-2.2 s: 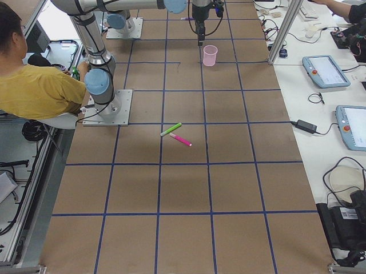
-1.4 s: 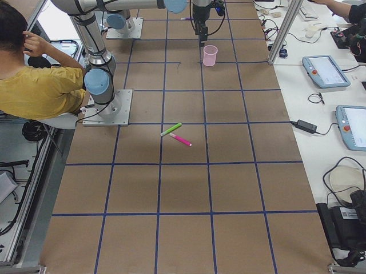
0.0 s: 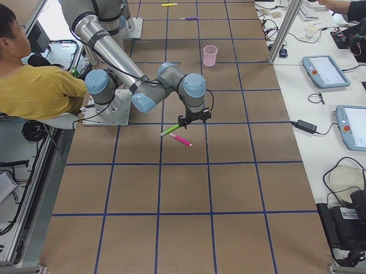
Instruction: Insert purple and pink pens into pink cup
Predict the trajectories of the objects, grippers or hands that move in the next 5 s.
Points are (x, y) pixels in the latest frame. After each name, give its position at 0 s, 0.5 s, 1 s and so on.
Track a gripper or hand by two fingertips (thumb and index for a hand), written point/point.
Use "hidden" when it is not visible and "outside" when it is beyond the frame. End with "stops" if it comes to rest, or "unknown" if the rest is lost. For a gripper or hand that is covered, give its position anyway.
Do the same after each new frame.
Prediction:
pink pen: (181, 139) (181, 139) (181, 139) (181, 139) (181, 139) (183, 136) (193, 118) (202, 101) (203, 60) (205, 49) (207, 43)
hand of person in yellow shirt on the right: outside outside (69, 72)/(66, 70) (70, 72)/(71, 69) (71, 72)/(74, 68) stops
hand of person in dark sleeves: (320, 4)/(316, 1) (316, 3)/(311, 1) (314, 3)/(309, 1) (318, 5)/(310, 1) (318, 8)/(311, 2) (316, 11)/(310, 3) stops
robot's left gripper: outside outside outside outside outside outside outside outside (200, 3)/(199, 8) (196, 11)/(196, 16) (194, 14)/(195, 18)
robot's right gripper: (186, 127)/(203, 122) (184, 137)/(197, 129) (182, 143)/(192, 135) (182, 144)/(190, 138) (182, 144)/(189, 139) (185, 143)/(188, 141) (196, 139)/(199, 137) (200, 106)/(203, 105) (201, 65)/(204, 65) (209, 43)/(212, 43) (209, 42)/(212, 42)

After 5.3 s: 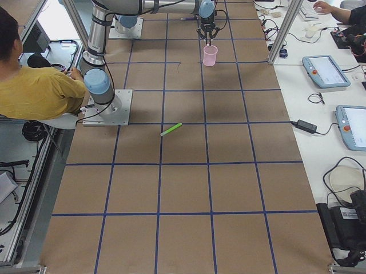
pink pen: (209, 40) (208, 45) (208, 48) (209, 52) (209, 54) stops
purple pen: (189, 19) (189, 19) (189, 19) (189, 19) hidden hidden hidden hidden (214, 33) (214, 37) (214, 42)
hand of person in yellow shirt on the left: outside outside outside outside outside outside (54, 64)/(58, 60) (57, 66)/(61, 63) (60, 68)/(64, 65) (45, 59)/(47, 54) (28, 47)/(27, 41)
robot's left gripper: (194, 15)/(194, 19) (193, 17)/(194, 20) (193, 18)/(194, 20) (194, 18)/(194, 19) (197, 13)/(197, 14) (201, 8)/(201, 10) (210, 10)/(211, 11) (219, 21)/(219, 23) (219, 28)/(219, 29) (220, 32)/(220, 33) (220, 37)/(220, 38)
robot's right gripper: (207, 46)/(210, 46) (204, 50)/(207, 50) (206, 51)/(209, 51) (208, 52)/(211, 52) (204, 49)/(217, 49) (210, 40)/(224, 41) (205, 47)/(218, 53) (207, 45)/(212, 54) (206, 41)/(207, 52) (203, 40)/(204, 51) (203, 38)/(204, 49)

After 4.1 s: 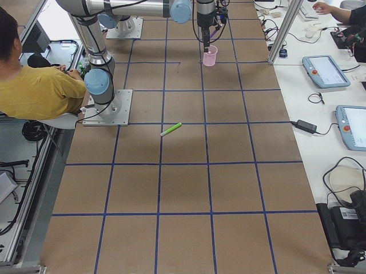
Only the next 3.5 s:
purple pen: (214, 33) (214, 38) (214, 43) (213, 46) (212, 49) (212, 53) stops
hand of person in yellow shirt on the left: (61, 68)/(65, 66) (43, 57)/(44, 52) (25, 45)/(24, 39) outside outside outside outside outside
hand of person in yellow shirt on the right: (68, 73)/(70, 71) (69, 73)/(70, 71) (69, 73)/(71, 70) (71, 71)/(73, 68) (74, 69)/(77, 65) (77, 67)/(80, 62) (75, 63)/(78, 58) (73, 60)/(77, 55)
robot's left gripper: (219, 28)/(219, 30) (221, 32)/(221, 33) (220, 37)/(220, 38) (217, 40)/(217, 41) (215, 34)/(215, 39) (212, 13)/(213, 19) outside outside

